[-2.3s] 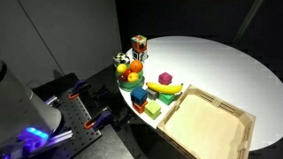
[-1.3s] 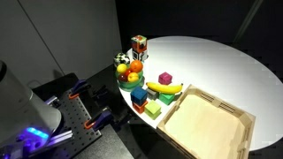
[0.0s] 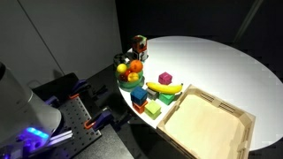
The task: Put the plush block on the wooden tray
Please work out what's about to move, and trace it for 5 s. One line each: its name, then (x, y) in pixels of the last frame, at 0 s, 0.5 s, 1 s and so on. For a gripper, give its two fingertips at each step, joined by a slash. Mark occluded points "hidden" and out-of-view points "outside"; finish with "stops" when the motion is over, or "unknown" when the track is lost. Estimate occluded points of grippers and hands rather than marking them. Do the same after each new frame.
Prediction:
black robot gripper: outside outside outside outside (134, 10)/(122, 7) (138, 14)/(124, 10) (140, 16)/(125, 13) (141, 19)/(126, 15) (142, 23)/(127, 19) (142, 28)/(127, 23) (141, 33)/(127, 28)

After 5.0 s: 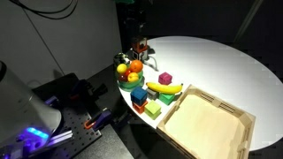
orange multicolored plush block: (139, 44) (139, 44) (139, 44) (139, 44) (140, 44) (140, 45) (141, 45) (143, 44) (145, 42) (150, 36) (157, 35)
black robot gripper: (141, 33)/(127, 28) (142, 37)/(128, 32) (142, 40)/(130, 35) (143, 42)/(131, 37) (143, 44)/(133, 39) (143, 45)/(135, 41) (145, 45)/(138, 41) (146, 44)/(140, 41) (148, 41)/(141, 38) (153, 36)/(146, 33) (159, 36)/(153, 33)

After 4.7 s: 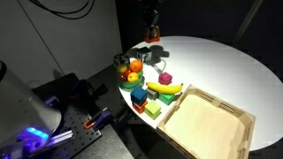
orange multicolored plush block: (152, 34) (159, 36) (167, 40) (174, 46) (180, 54) (191, 61) (200, 70) (202, 79) (202, 91) (222, 127) (222, 127)
black robot gripper: (154, 34)/(148, 31) (162, 37)/(156, 33) (170, 42)/(164, 38) (176, 50)/(171, 44) (183, 58)/(178, 52) (194, 66)/(188, 59) (204, 75)/(197, 67) (206, 84)/(199, 76) (204, 79)/(191, 69) (198, 72)/(185, 59) (181, 59)/(171, 48)

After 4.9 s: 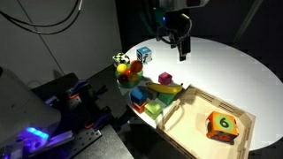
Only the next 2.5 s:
black robot gripper: (183, 61)/(173, 49) (169, 52)/(159, 42) (155, 44)/(145, 35) (146, 37)/(136, 29) (137, 30)/(126, 23) (130, 25)/(120, 19)

